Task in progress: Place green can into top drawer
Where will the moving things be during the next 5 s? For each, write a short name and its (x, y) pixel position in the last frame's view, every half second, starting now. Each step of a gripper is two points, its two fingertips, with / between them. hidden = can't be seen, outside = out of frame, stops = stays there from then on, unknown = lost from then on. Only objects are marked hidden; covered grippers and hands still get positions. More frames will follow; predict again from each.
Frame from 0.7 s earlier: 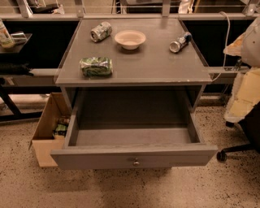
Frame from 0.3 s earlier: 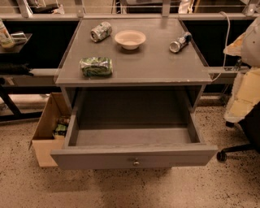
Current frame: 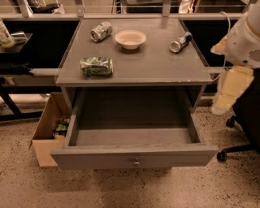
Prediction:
robot gripper with yellow fingers: (217, 112)/(212, 50) (189, 93)/(181, 43) (171, 85)/(164, 40) (158, 83)/(152, 40) (145, 80)/(141, 39) (132, 80)/(131, 41) (123, 79)/(123, 41) (116, 76)/(116, 40) (110, 78)/(111, 43) (106, 82)/(108, 49) (103, 84)/(104, 55)

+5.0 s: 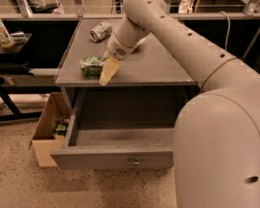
green can: (96, 67) (92, 67) (87, 64) (83, 62) (83, 74) (74, 93) (78, 106) (87, 116) (96, 126) (105, 128) (108, 126)
robot gripper with yellow fingers: (103, 84)/(104, 55) (102, 80)/(103, 60) (99, 77)/(100, 58) (96, 76)/(98, 56) (96, 87)/(97, 67) (89, 106)/(89, 86) (91, 119)/(92, 100) (98, 129)/(100, 111) (106, 139)/(108, 122) (113, 141)/(116, 125) (115, 137)/(118, 123)

